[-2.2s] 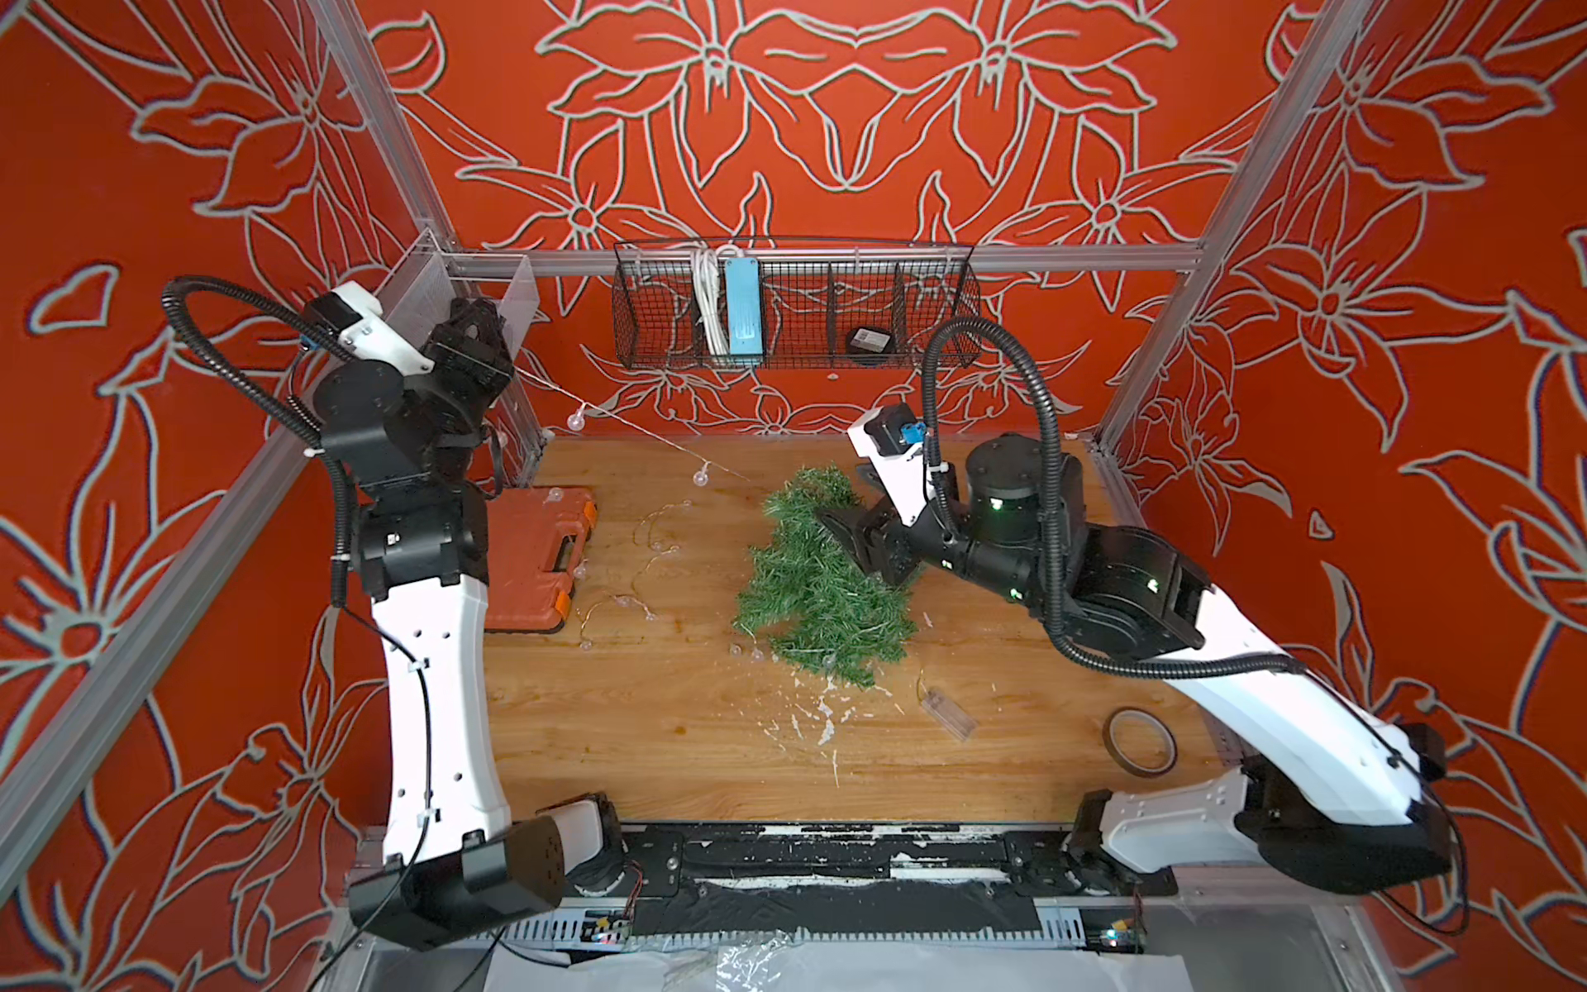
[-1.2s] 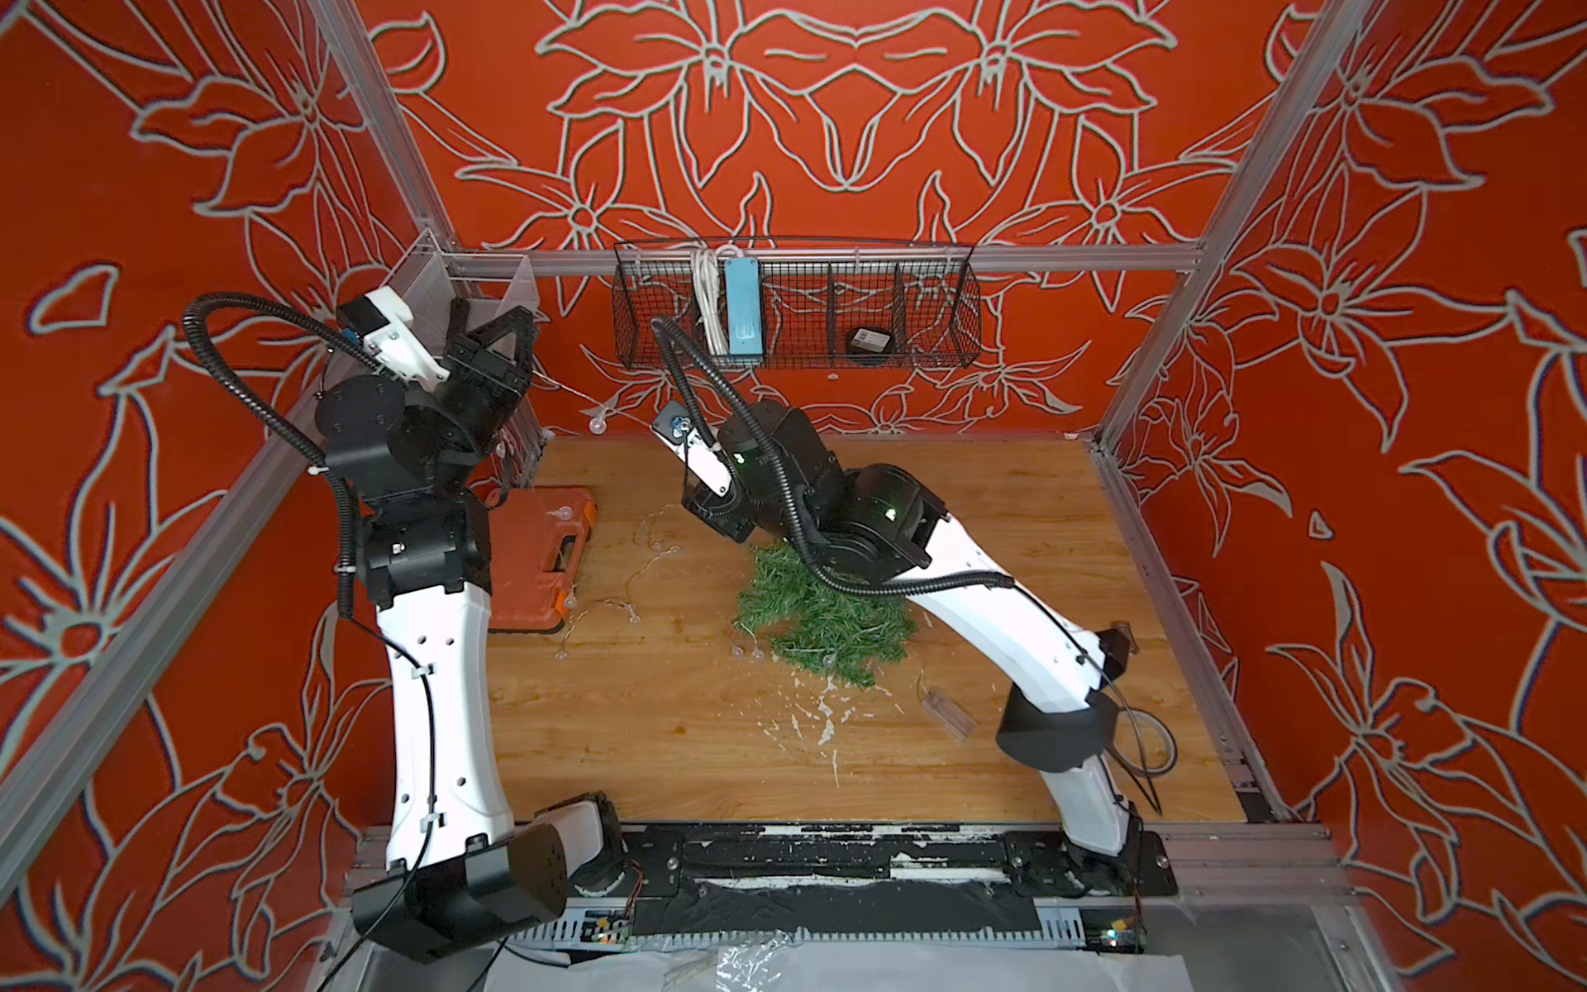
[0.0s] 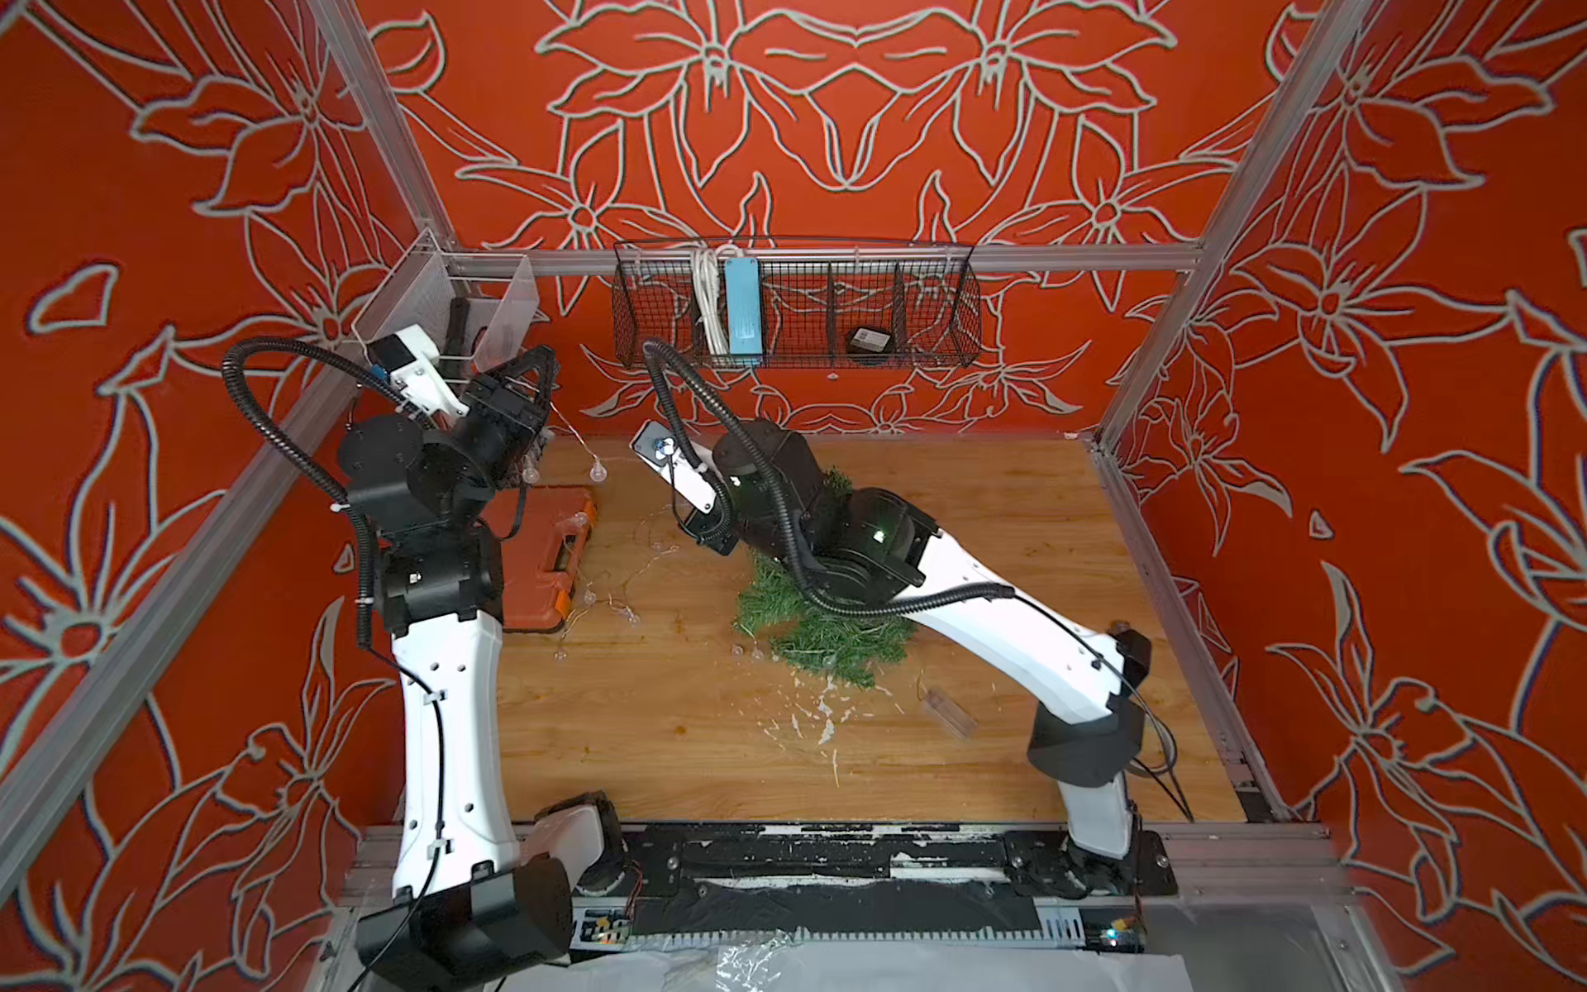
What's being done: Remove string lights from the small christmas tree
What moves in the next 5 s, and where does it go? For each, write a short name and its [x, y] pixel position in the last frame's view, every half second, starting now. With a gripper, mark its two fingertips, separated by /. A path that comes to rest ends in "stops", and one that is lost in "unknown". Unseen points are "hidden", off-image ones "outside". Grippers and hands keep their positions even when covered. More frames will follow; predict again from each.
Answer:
clear string lights: [694, 563] [694, 567] [694, 575] [694, 593] [697, 594] [706, 591] [715, 590] [726, 590] [737, 590] stops
robot's left gripper: [544, 355]/[546, 350] [546, 365]/[549, 360] [548, 377]/[551, 372] [552, 397]/[555, 392] [561, 420]/[564, 414] [598, 464]/[609, 449] [621, 543]/[638, 509] [602, 529]/[603, 494] [675, 532]/[685, 524] [712, 510]/[731, 506] [733, 493]/[751, 488]
robot's right gripper: [681, 471]/[682, 469] [667, 462]/[669, 460] [666, 456]/[667, 454] [597, 537]/[598, 535] [593, 552]/[594, 550] [640, 478]/[642, 476] [668, 462]/[670, 461] [699, 476]/[701, 474] [683, 438]/[685, 437] [661, 461]/[662, 460] [660, 471]/[662, 470]

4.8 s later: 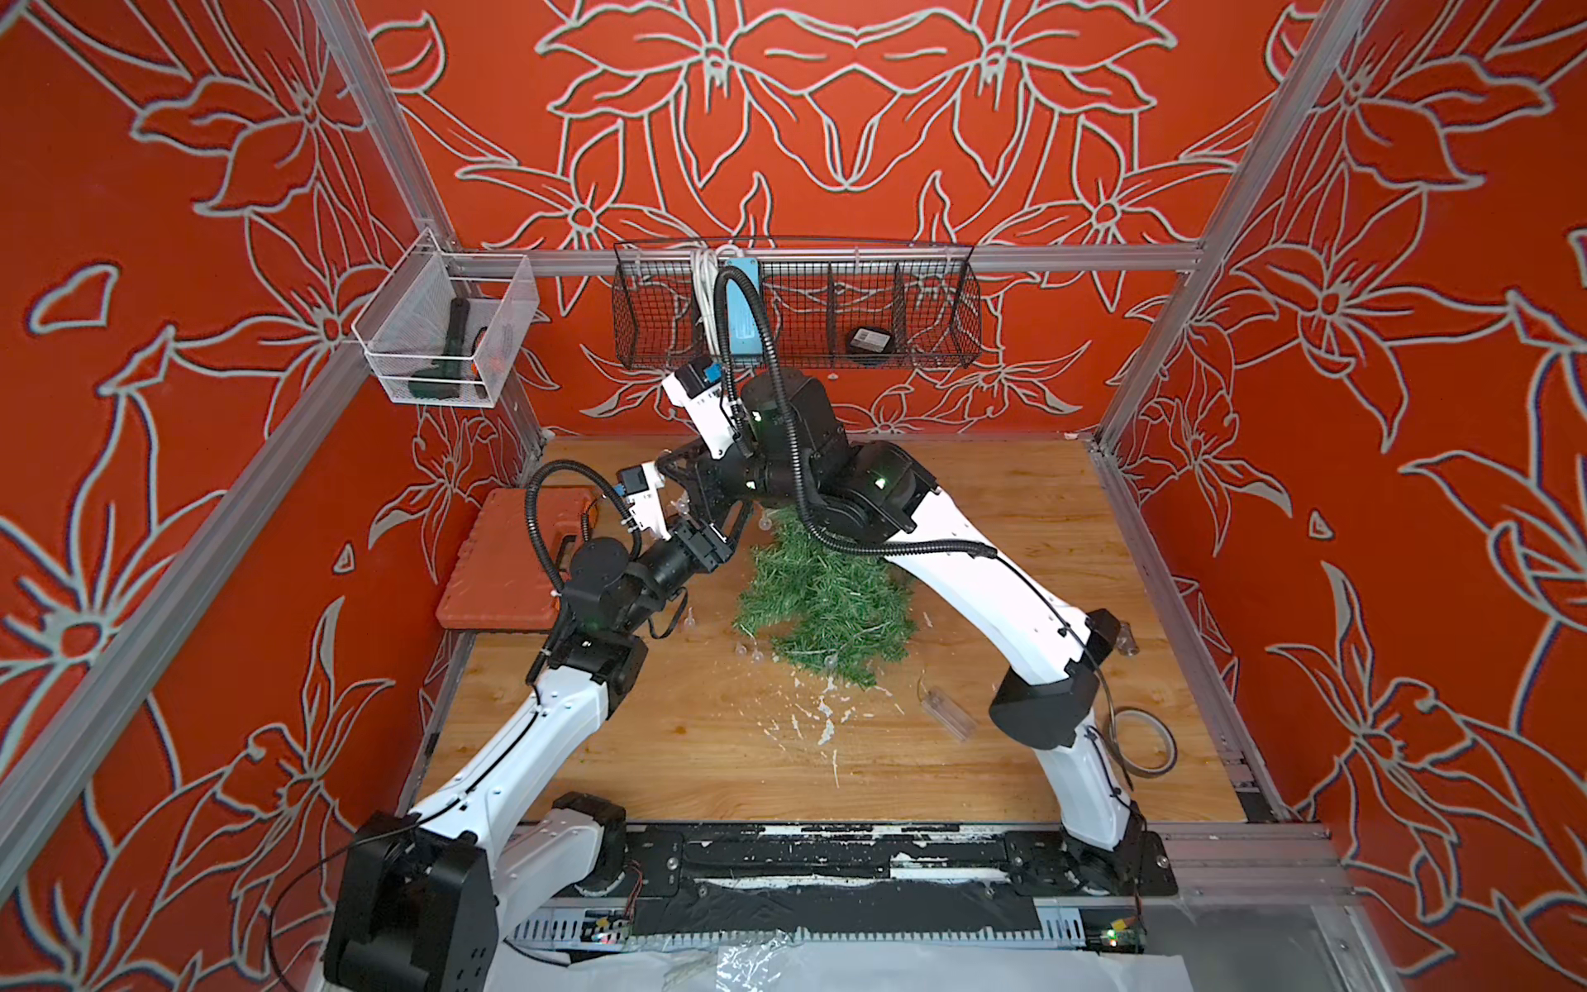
clear string lights: [746, 595] [746, 599] [746, 600] [748, 600] [723, 602] [711, 607] [705, 609] stops
robot's left gripper: [730, 500]/[749, 495] [735, 479]/[745, 476] [729, 463]/[730, 462] [721, 442]/[722, 441] [650, 429]/[651, 428] [562, 469]/[563, 468] [544, 455]/[545, 454] [536, 439]/[538, 438] [549, 448]/[550, 447] stops
robot's right gripper: [658, 466]/[659, 465] [659, 475]/[660, 474] [659, 488]/[677, 475] [742, 498]/[778, 464] [827, 536]/[866, 504] [805, 564]/[842, 526] [734, 672]/[760, 625] [787, 680]/[816, 642] [843, 646]/[867, 639] [856, 634]/[877, 637] [858, 628]/[874, 637]

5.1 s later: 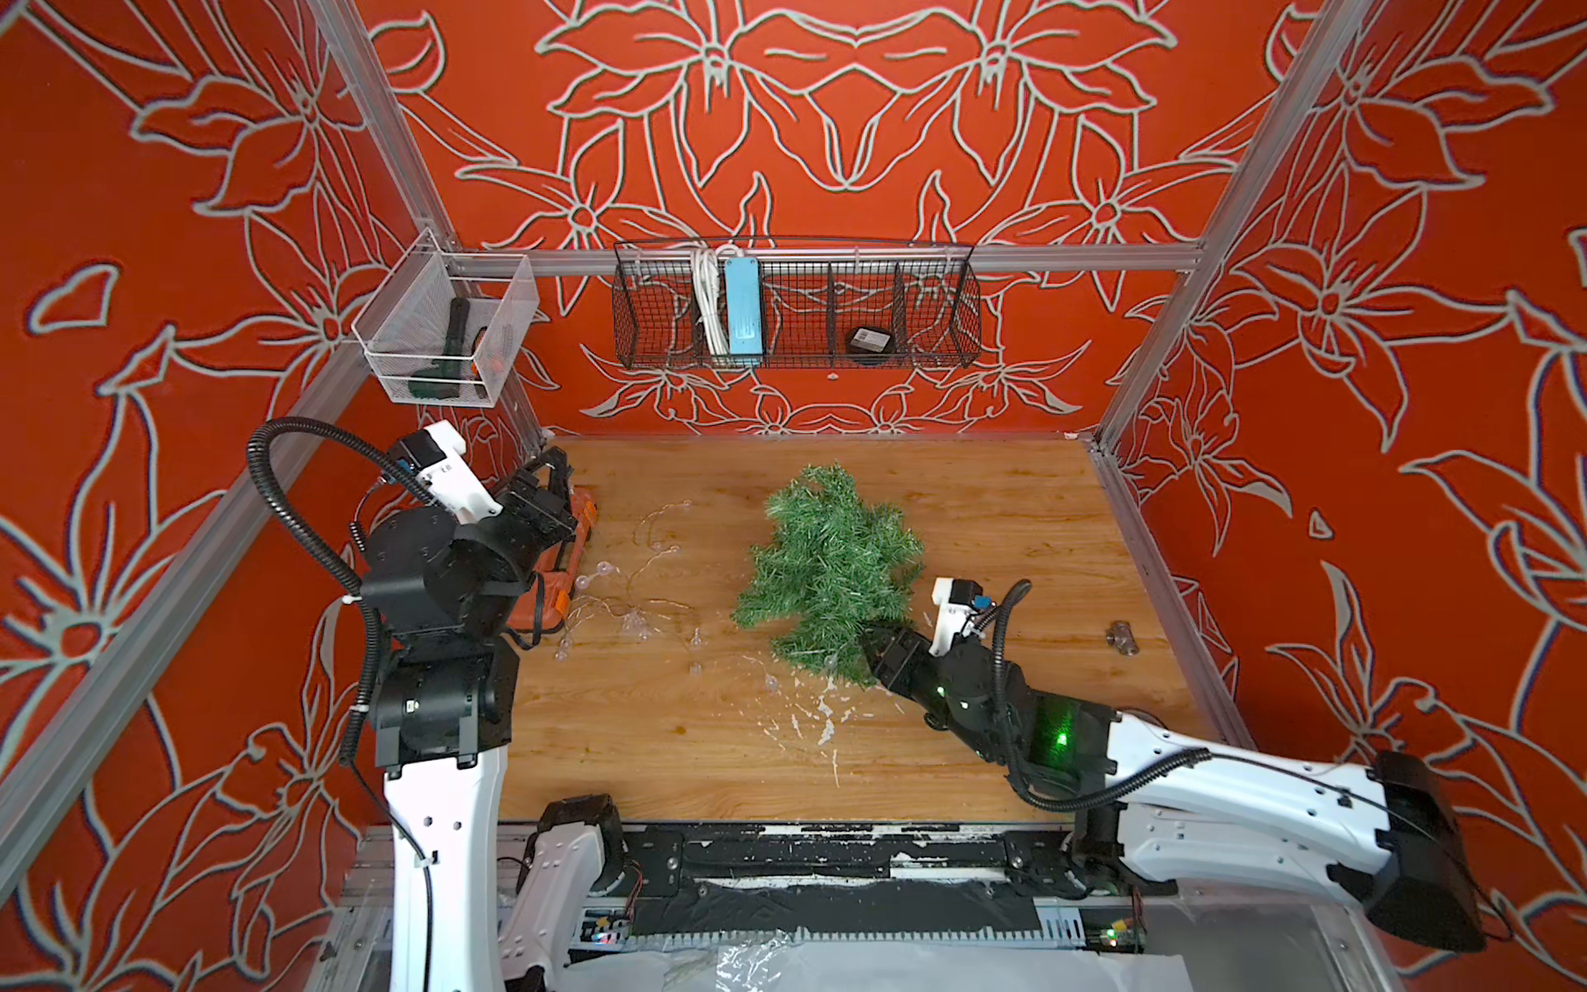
clear string lights: [697, 613] [697, 613] [701, 613] [706, 615] [719, 617] [753, 631] [780, 636] [784, 643] [788, 657] stops
robot's left gripper: [560, 452]/[561, 451] [560, 452]/[561, 451] [559, 451]/[561, 450] [564, 451]/[565, 450] [570, 450]/[572, 449] [606, 483]/[607, 482] [633, 512]/[634, 511] [640, 527]/[641, 527] [673, 598]/[674, 597] [680, 617]/[697, 605] [647, 607]/[691, 576]
robot's right gripper: [859, 622]/[874, 631] [864, 617]/[869, 621] [867, 624]/[868, 624] [871, 628]/[872, 629] [936, 647]/[937, 647] [1025, 671]/[1026, 671] [1020, 609]/[1022, 610] [1067, 600]/[1069, 601] [992, 639]/[994, 639] [956, 643]/[958, 644] [939, 627]/[997, 642]

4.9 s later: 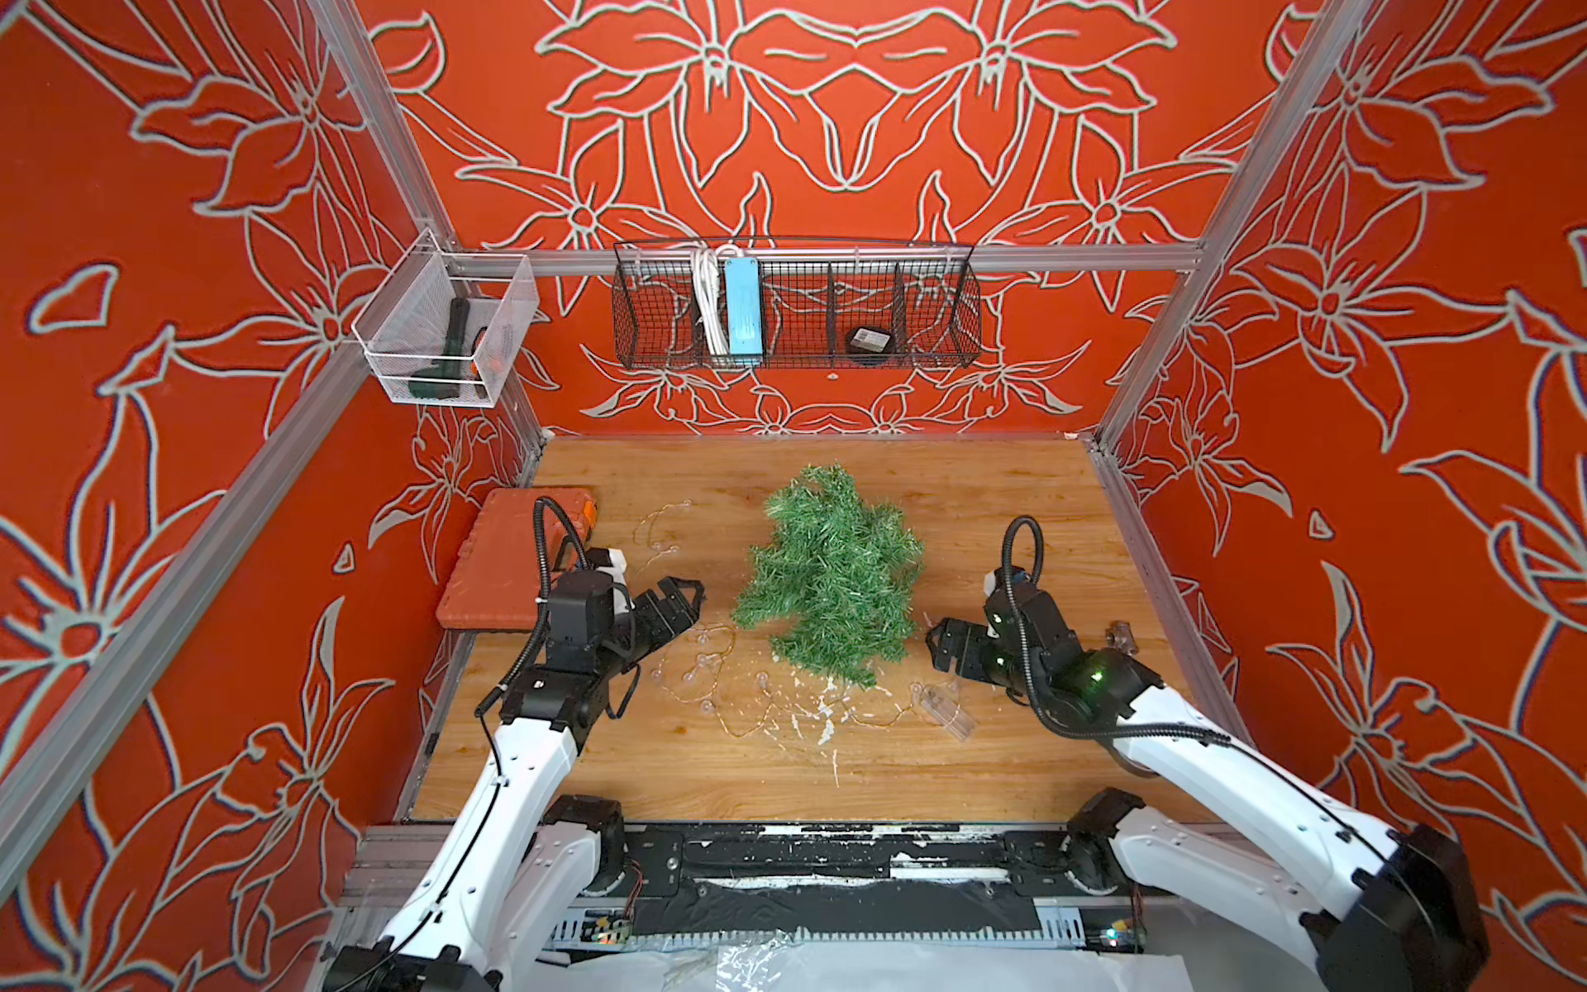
robot's left gripper: [659, 616]/[700, 587] [589, 571]/[640, 535] [583, 587]/[644, 568] [604, 594]/[663, 584] [611, 593]/[672, 588] [611, 593]/[672, 588] [611, 593]/[672, 588] [611, 593]/[672, 588] [611, 593]/[672, 588] [608, 587]/[669, 580] [591, 532]/[656, 521]
robot's right gripper: [931, 635]/[988, 649] [995, 570]/[1056, 597] [1011, 567]/[1072, 596] [1010, 571]/[1073, 596] [1031, 569]/[1101, 589] [1044, 581]/[1111, 592] [1023, 576]/[1085, 581] stops

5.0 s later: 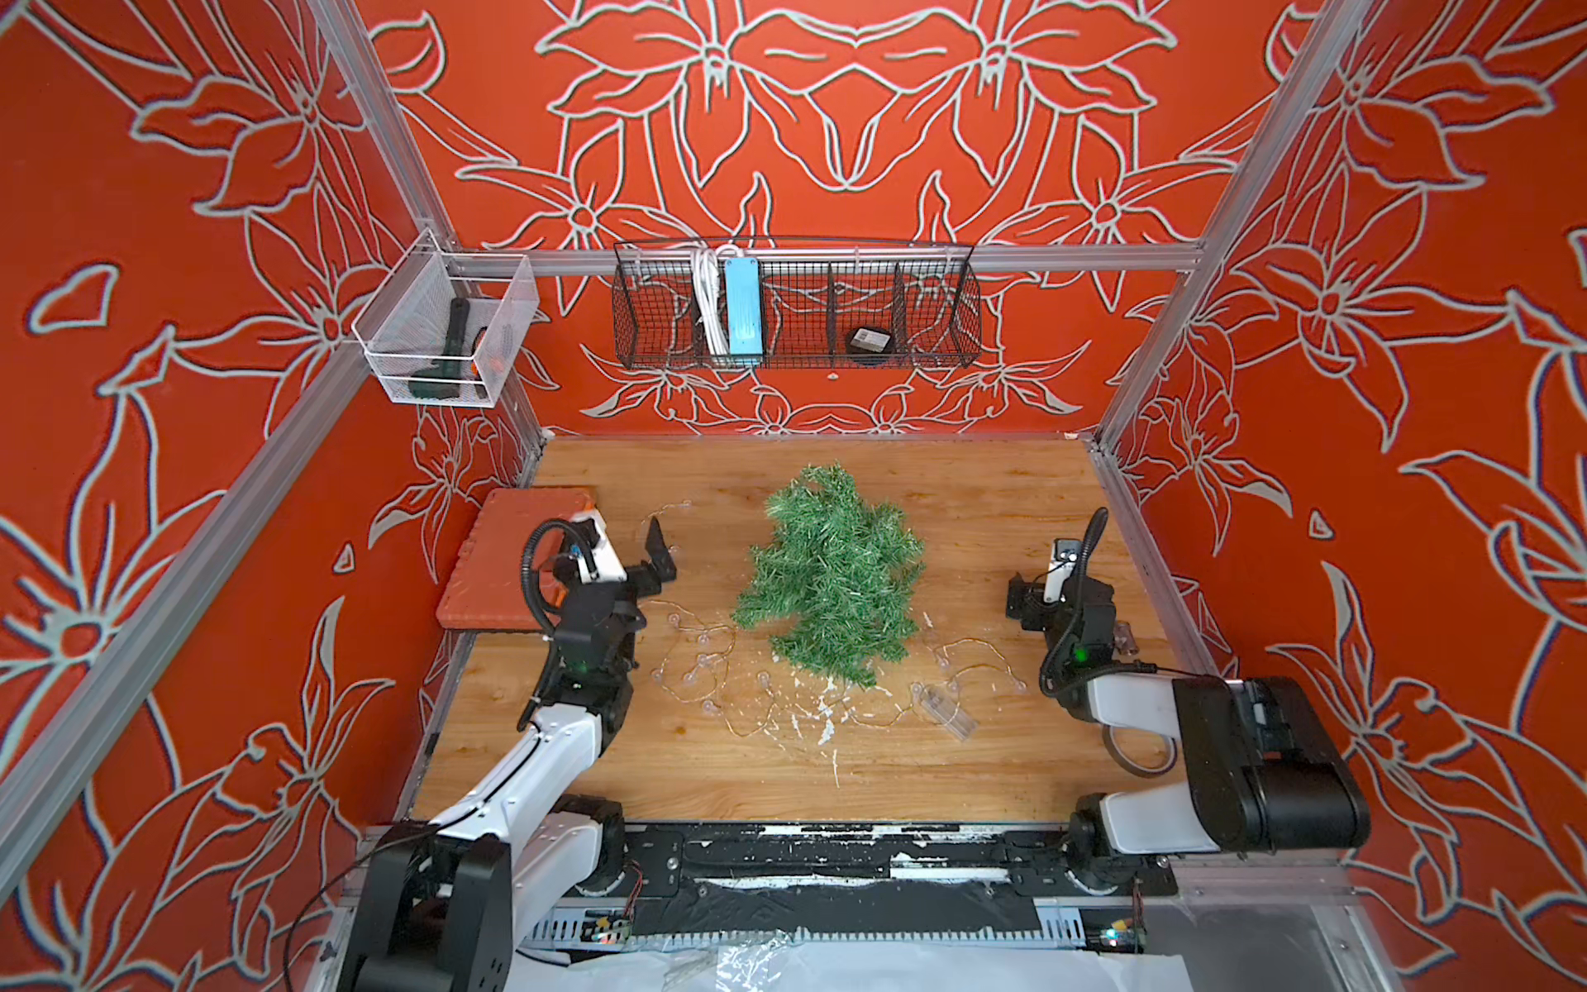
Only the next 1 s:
robot's left gripper: [590, 532]/[656, 520] [608, 565]/[669, 556] [600, 601]/[660, 591]

